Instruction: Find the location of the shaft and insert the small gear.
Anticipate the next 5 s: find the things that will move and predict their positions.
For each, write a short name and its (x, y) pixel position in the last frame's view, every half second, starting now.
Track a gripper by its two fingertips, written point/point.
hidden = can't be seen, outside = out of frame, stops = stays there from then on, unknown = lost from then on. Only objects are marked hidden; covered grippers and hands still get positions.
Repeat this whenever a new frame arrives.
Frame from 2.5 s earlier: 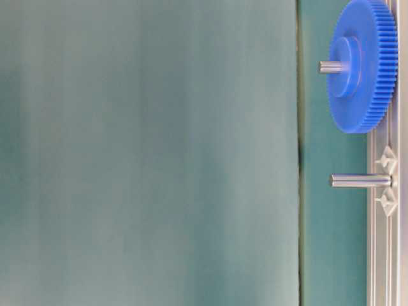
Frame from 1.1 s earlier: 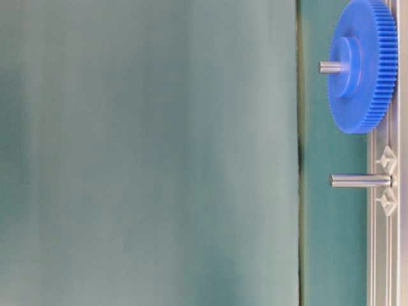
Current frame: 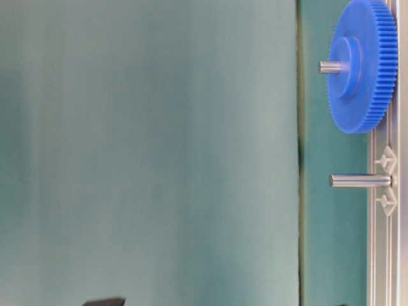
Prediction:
robot's left gripper: outside (394, 284)/(397, 286) outside outside outside outside outside outside outside outside outside

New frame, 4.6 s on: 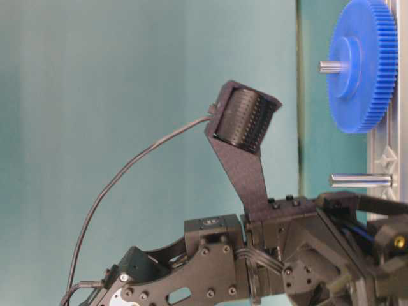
small blue gear: hidden hidden hidden (404, 241) (331, 204) (308, 187) (314, 178) (323, 177) (331, 176) (330, 180) (329, 183)
robot's left gripper: outside outside outside (377, 220)/outside (292, 185)/(317, 206) (271, 170)/(291, 187) (280, 163)/(301, 178) (297, 163)/(321, 178) (302, 164)/(327, 178) (299, 171)/(322, 183) (299, 179)/(321, 191)

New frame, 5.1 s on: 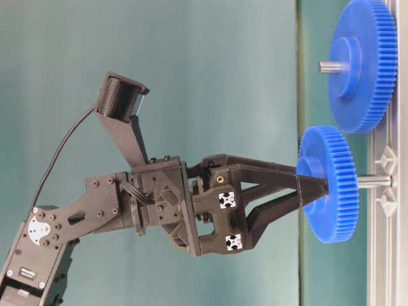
small blue gear: (328, 184) (328, 183) (328, 182) (331, 181) (347, 181) (363, 181) (375, 181) stops
robot's left gripper: (298, 178)/(321, 191) (295, 170)/(317, 182) (294, 169)/(316, 181) (294, 167)/(319, 179) (292, 162)/(318, 175) (289, 164)/(315, 176) (282, 164)/(306, 176) (255, 184)/(275, 201) (225, 200)/(241, 218) (205, 212)/(216, 226) (179, 221)/(186, 237)

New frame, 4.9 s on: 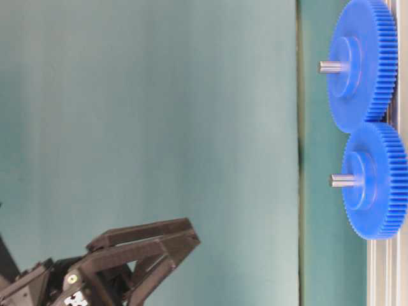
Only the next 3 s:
robot's left gripper: (185, 221)/(192, 236) (187, 226)/(195, 242) (178, 227)/(184, 244) (175, 228)/(180, 245) (175, 228)/(180, 245) (174, 226)/(179, 243) (172, 224)/(177, 240)

